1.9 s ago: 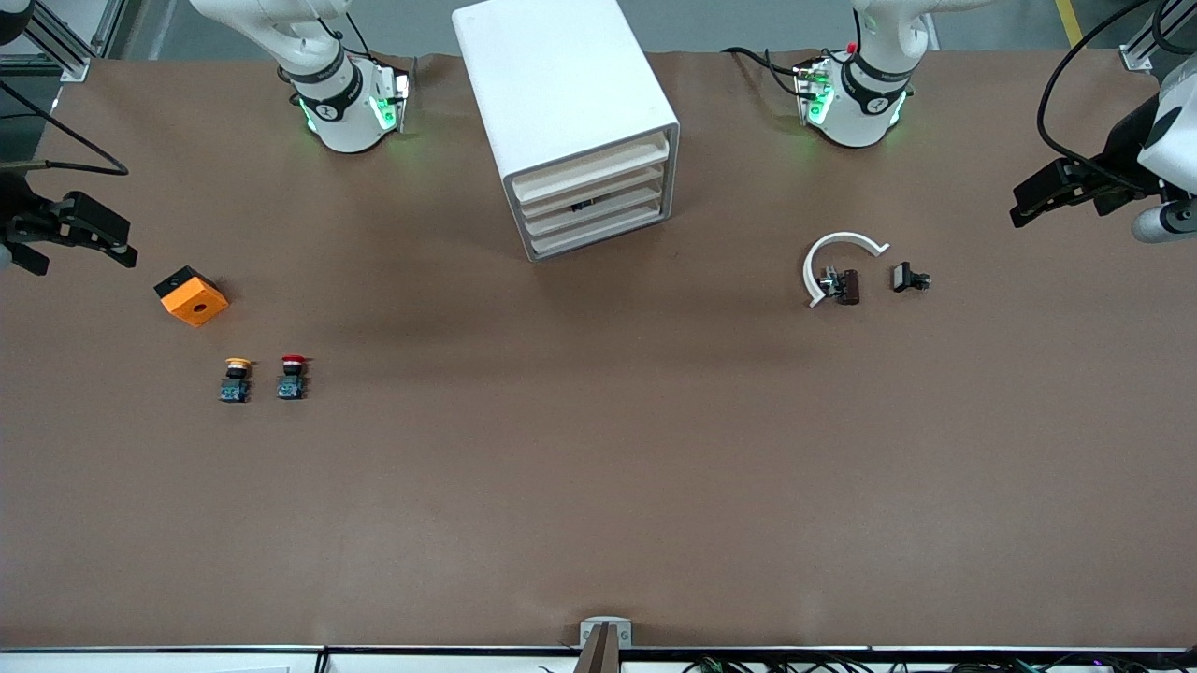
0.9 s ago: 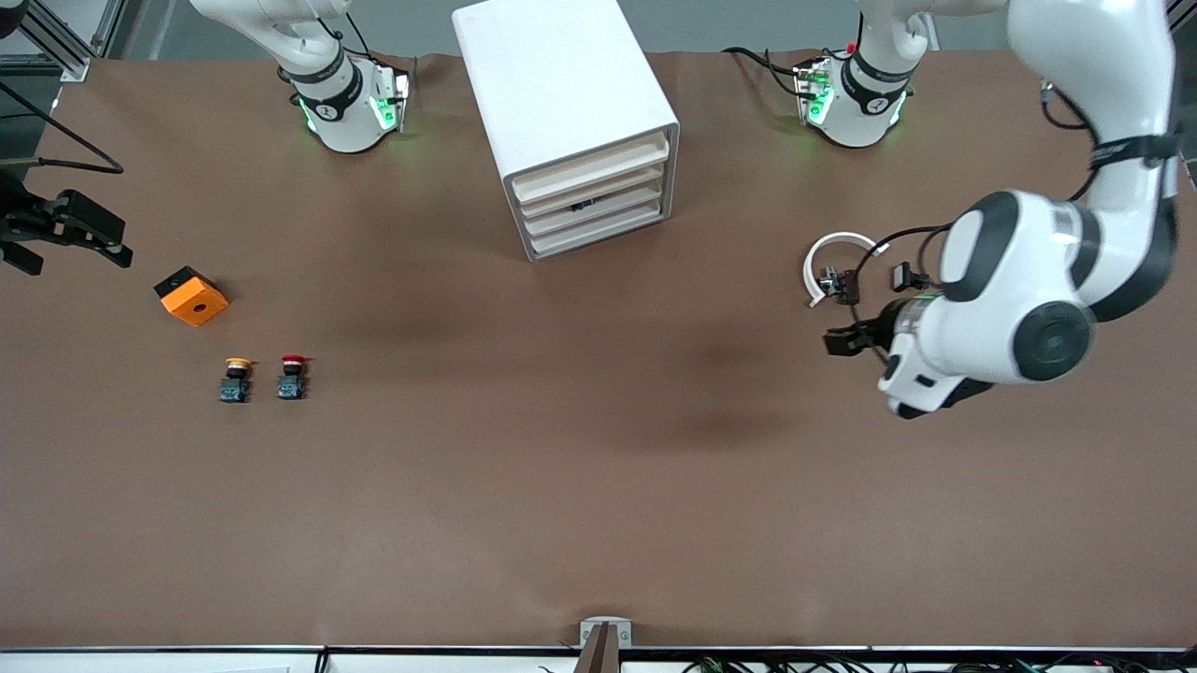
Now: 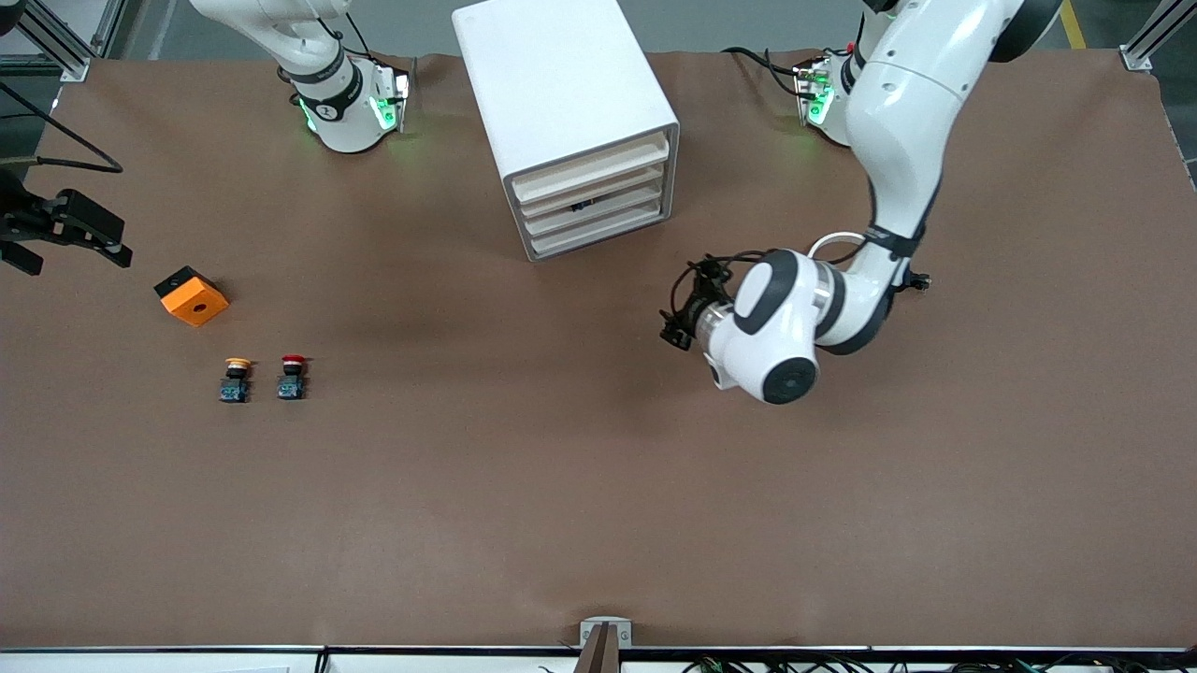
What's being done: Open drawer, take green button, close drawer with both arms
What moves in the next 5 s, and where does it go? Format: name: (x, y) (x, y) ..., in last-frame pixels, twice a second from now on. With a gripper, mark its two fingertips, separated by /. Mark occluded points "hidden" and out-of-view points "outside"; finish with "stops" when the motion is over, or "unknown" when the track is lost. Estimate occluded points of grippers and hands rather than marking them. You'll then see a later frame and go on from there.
white drawer: (580, 166) (580, 166) (580, 166) (580, 166) (595, 204) (601, 222) (606, 236) stops
green push button: (589, 200) (589, 200) (589, 200) (589, 200) (606, 236) (612, 254) (617, 267) stops
robot's left gripper: (664, 310)/(689, 265) (624, 266)/(626, 224) (613, 223)/(611, 198) (611, 203)/(610, 197) (626, 246)/(625, 241) (642, 288)/(640, 273) (684, 351)/(677, 309) (775, 401)/(783, 346) (823, 394)/(852, 340) (810, 375)/(855, 330) (780, 377)/(827, 337)
robot's right gripper: (47, 271)/(130, 263) (47, 271)/(130, 263) (50, 271)/(133, 263) (59, 273)/(141, 265) (107, 282)/(185, 274) (345, 256)/(409, 276) (508, 251)/(553, 286) (569, 241)/(605, 279) (580, 252)/(615, 288) (585, 255)/(619, 290) (599, 264)/(615, 281)

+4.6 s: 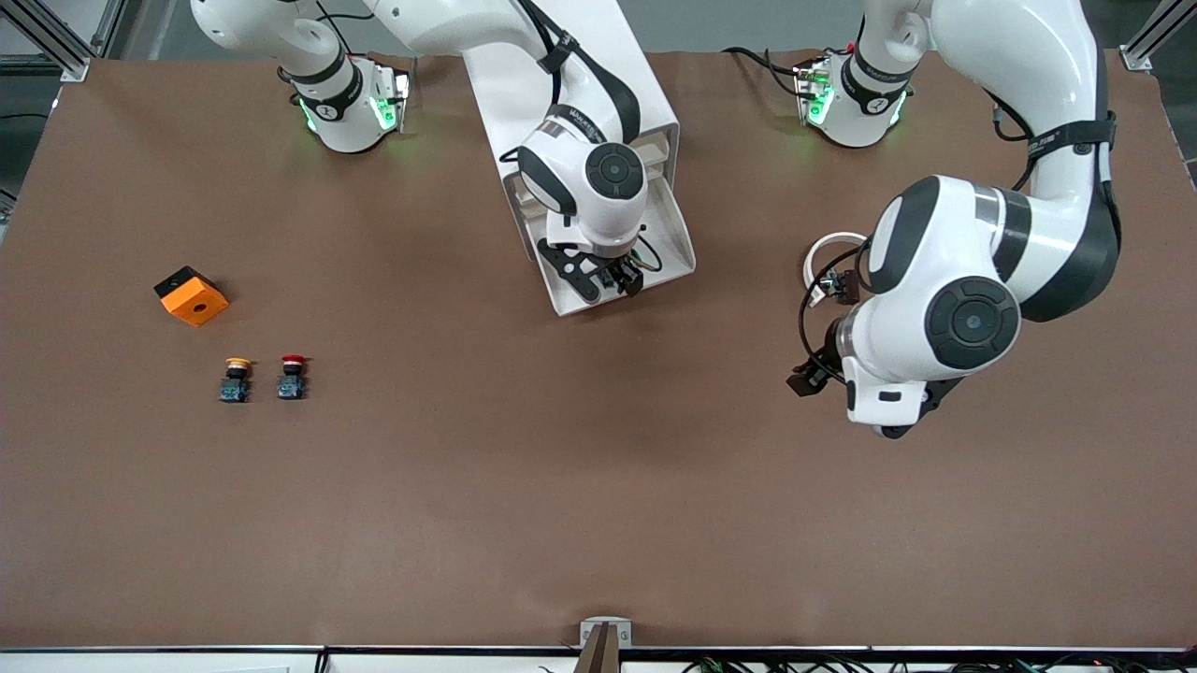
white drawer: (606, 236) (606, 236) (606, 236) (606, 236) (603, 227) (586, 182) (580, 166) stops
green push button: (617, 267) (617, 267) (592, 267) (456, 279) (328, 332) (317, 366) (332, 375) stops
robot's left gripper: (801, 373)/(847, 329) (759, 379)/(807, 341) (698, 367)/(745, 338) (645, 344)/(690, 323) (614, 297)/(659, 284) (595, 246)/(640, 237) (586, 226)/(631, 218) (631, 312)/(678, 294) (788, 386)/(838, 359) (930, 369)/(994, 349) (974, 286)/(1050, 271)
robot's right gripper: (587, 253)/(621, 288) (600, 265)/(616, 280) (578, 259)/(594, 276) (430, 290)/(454, 303) (303, 352)/(330, 355) (304, 391)/(329, 389) (321, 391)/(343, 388) (327, 385)/(349, 383) (323, 388)/(344, 386) (317, 390)/(345, 388) (271, 376)/(325, 371)

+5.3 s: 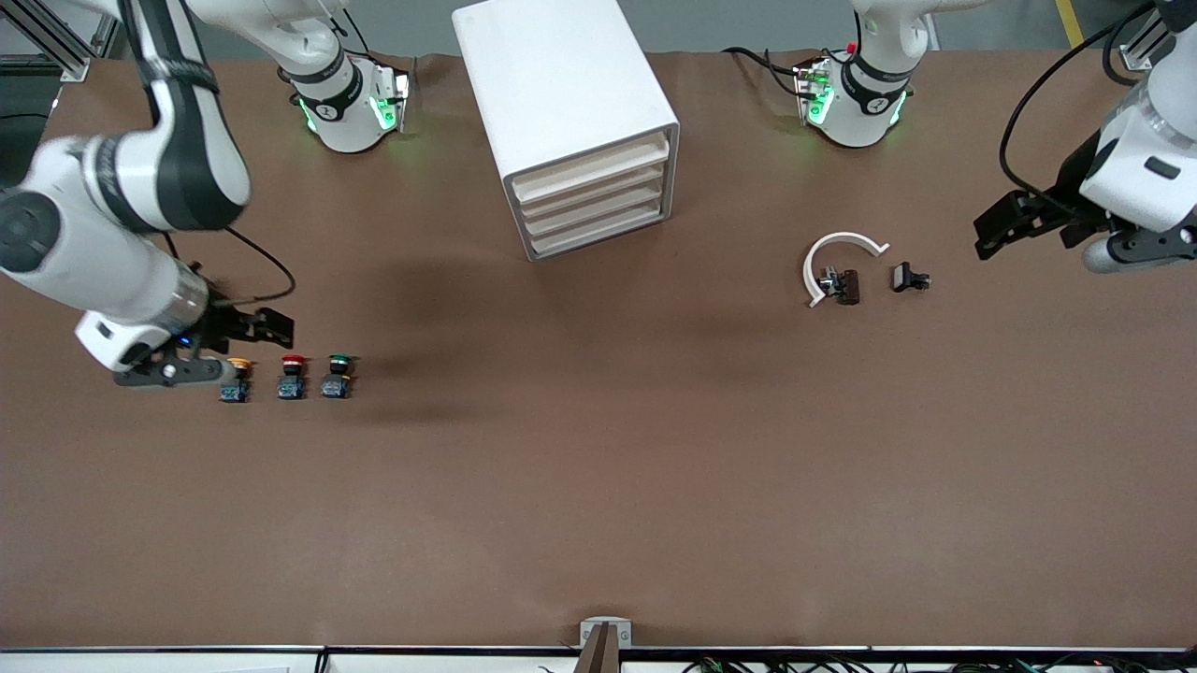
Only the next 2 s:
robot's left gripper: (982, 253)/(1060, 242) (994, 217)/(1073, 207) stops
robot's right gripper: (228, 347)/(288, 342) (148, 290)/(217, 287) (95, 272)/(167, 273) (73, 271)/(146, 274) (77, 272)/(149, 274)

